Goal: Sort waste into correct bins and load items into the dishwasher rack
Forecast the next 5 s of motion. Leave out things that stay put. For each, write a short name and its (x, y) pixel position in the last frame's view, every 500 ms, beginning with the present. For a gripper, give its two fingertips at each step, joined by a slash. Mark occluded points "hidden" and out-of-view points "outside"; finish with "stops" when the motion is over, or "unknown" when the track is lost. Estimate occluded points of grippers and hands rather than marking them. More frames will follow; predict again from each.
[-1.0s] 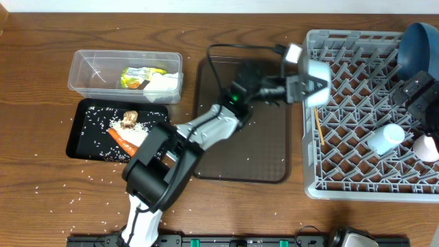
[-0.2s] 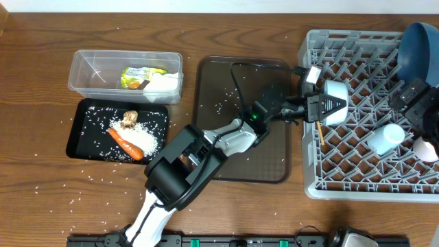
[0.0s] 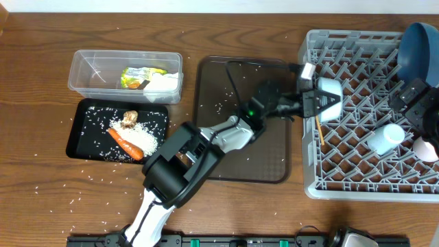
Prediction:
light blue small bowl: (329, 100) (319, 99) stops
robot's left gripper: (339, 95)/(339, 95) (311, 90)/(327, 86) (299, 93)/(316, 89) (268, 76)/(283, 69) (178, 68)/(209, 60) (82, 107)/(123, 93) (76, 117)/(120, 106) stops
robot's right gripper: (396, 96)/(432, 128) (397, 96)/(432, 127) (398, 94)/(433, 126) (397, 94)/(433, 125) (374, 79)/(411, 98) (327, 84)/(366, 84) (293, 110)/(331, 95) (311, 132)/(354, 114) (340, 131)/(395, 106) (308, 148)/(348, 128) (300, 156)/(336, 139)

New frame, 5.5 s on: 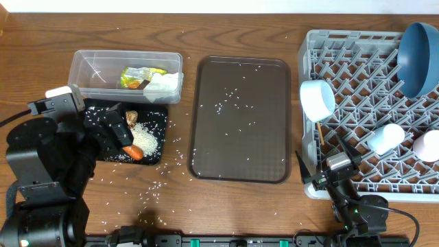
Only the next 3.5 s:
robot's left gripper: (76, 118)/(121, 107) (76, 118)/(121, 107) (79, 132)/(123, 121) (90, 146)/(138, 148) (111, 143)/(152, 146) (127, 138)/(163, 142) stops

